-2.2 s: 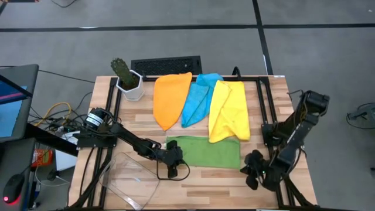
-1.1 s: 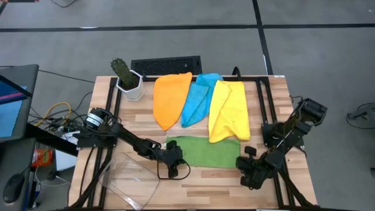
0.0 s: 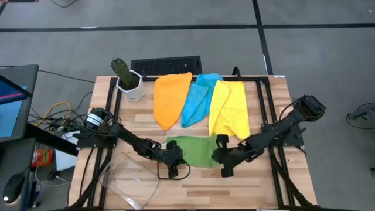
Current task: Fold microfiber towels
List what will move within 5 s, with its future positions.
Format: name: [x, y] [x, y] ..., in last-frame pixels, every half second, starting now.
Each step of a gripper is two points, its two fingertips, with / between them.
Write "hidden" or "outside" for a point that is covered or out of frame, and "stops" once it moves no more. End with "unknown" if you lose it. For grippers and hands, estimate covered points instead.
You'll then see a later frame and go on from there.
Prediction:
robot's left gripper: [184, 163]/[184, 163] [184, 162]/[184, 162] [184, 162]/[184, 162] [184, 162]/[184, 162] [185, 162]/[185, 162] [185, 162]/[185, 162] [188, 159]/[188, 159] [197, 160]/[197, 160] [194, 166]/[194, 166] stops
robot's right gripper: [212, 157]/[212, 156] [201, 160]/[201, 159] [198, 162]/[198, 160] [196, 164]/[196, 158] [204, 162]/[204, 157] [204, 167]/[204, 166] [205, 172]/[205, 171] [205, 164]/[205, 163] [207, 168]/[207, 167] [208, 149]/[208, 149] [209, 149]/[210, 149]

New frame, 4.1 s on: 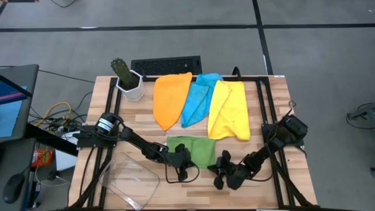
robot's left gripper: [193, 166]/[193, 166] [193, 166]/[193, 166] [193, 166]/[193, 166] [193, 165]/[193, 165] [193, 165]/[193, 165] [192, 164]/[192, 164] [180, 159]/[180, 159] [170, 156]/[170, 157] [165, 156]/[165, 157] [165, 154]/[166, 160] [161, 155]/[165, 161]
robot's right gripper: [208, 168]/[208, 167] [211, 147]/[211, 147] [207, 153]/[207, 153] [209, 163]/[209, 163] [206, 165]/[206, 165] [208, 169]/[208, 169] [207, 167]/[207, 166] [208, 166]/[208, 165] [206, 164]/[207, 163] [205, 163]/[205, 160] [205, 162]/[205, 159]

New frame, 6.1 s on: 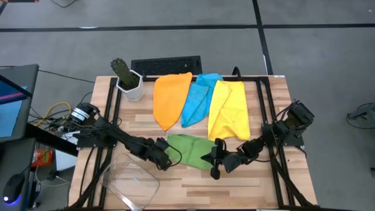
green microfiber towel: [189, 151] [189, 151] [189, 151] [191, 151] [192, 151] [195, 152] [197, 152] [199, 153] stops
robot's left gripper: [165, 157]/[165, 157] [165, 156]/[165, 156] [166, 155]/[166, 155] [166, 158]/[166, 158] [176, 155]/[176, 155] [183, 154]/[183, 154] [188, 155]/[188, 155] [196, 158]/[196, 158] [199, 164]/[199, 164] [203, 165]/[203, 165] [204, 167]/[204, 167]
robot's right gripper: [201, 158]/[201, 157] [194, 161]/[194, 160] [190, 164]/[190, 163] [190, 164]/[190, 164] [188, 162]/[189, 162] [200, 159]/[200, 159] [202, 158]/[202, 158] [202, 159]/[202, 159] [203, 164]/[203, 163] [211, 164]/[211, 163] [210, 163]/[210, 162]

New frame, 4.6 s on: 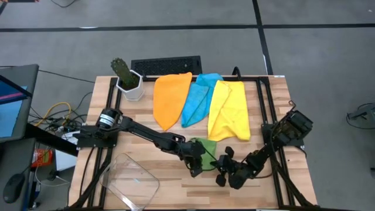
robot's left gripper: [202, 166]/[202, 166] [204, 167]/[204, 167] [207, 166]/[208, 168] [207, 166]/[210, 171] [178, 144]/[180, 149] [182, 152]/[182, 152] [198, 152]/[198, 152] [209, 149]/[209, 149] [201, 143]/[201, 143] [198, 152]/[198, 152] [196, 154]/[196, 154]
robot's right gripper: [210, 163]/[211, 163] [210, 163]/[210, 162] [210, 163]/[211, 162] [211, 163]/[211, 162] [213, 167]/[213, 166] [212, 165]/[212, 164] [213, 164]/[213, 163] [210, 163]/[210, 163] [203, 153]/[203, 152] [210, 161]/[210, 160] [209, 168]/[209, 168]

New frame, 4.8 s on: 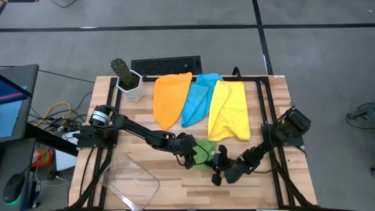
robot's left gripper: [197, 153]/[197, 153] [197, 152]/[197, 152] [198, 156]/[198, 156] [199, 155]/[199, 155] [201, 152]/[201, 152] [201, 146]/[201, 146] [200, 143]/[200, 143] [199, 140]/[200, 140] [186, 147]/[188, 152] [173, 145]/[176, 151] [170, 143]/[174, 148]
robot's right gripper: [205, 164]/[205, 164] [208, 159]/[208, 158] [211, 149]/[211, 149] [204, 159]/[204, 159] [203, 168]/[203, 167] [206, 158]/[206, 157] [210, 154]/[210, 154] [216, 153]/[218, 150] [208, 153]/[208, 141] [206, 148]/[206, 138] [206, 149]/[206, 146]

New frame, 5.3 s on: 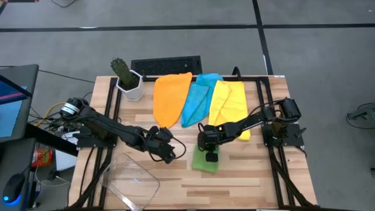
green microfiber towel: [206, 156] [196, 153] [194, 157] [193, 164] [193, 164] [193, 164] [194, 164] [194, 164] [192, 164] [175, 164] [162, 164]
robot's left gripper: [171, 142]/[175, 147] [164, 136]/[169, 142] [169, 140]/[172, 145] [177, 134]/[181, 141] [186, 140]/[189, 148] [193, 143]/[194, 153] [191, 146]/[191, 157] [189, 153]/[189, 158] [187, 154]/[187, 155] [178, 148]/[178, 148] [154, 162]/[154, 162]
robot's right gripper: [204, 148]/[204, 147] [194, 142]/[194, 141] [192, 147]/[192, 146] [188, 155]/[187, 147] [217, 148]/[218, 137] [233, 145]/[237, 135] [233, 150]/[238, 140] [235, 152]/[239, 142] [237, 150]/[241, 140] [236, 148]/[241, 138] [235, 146]/[240, 136]

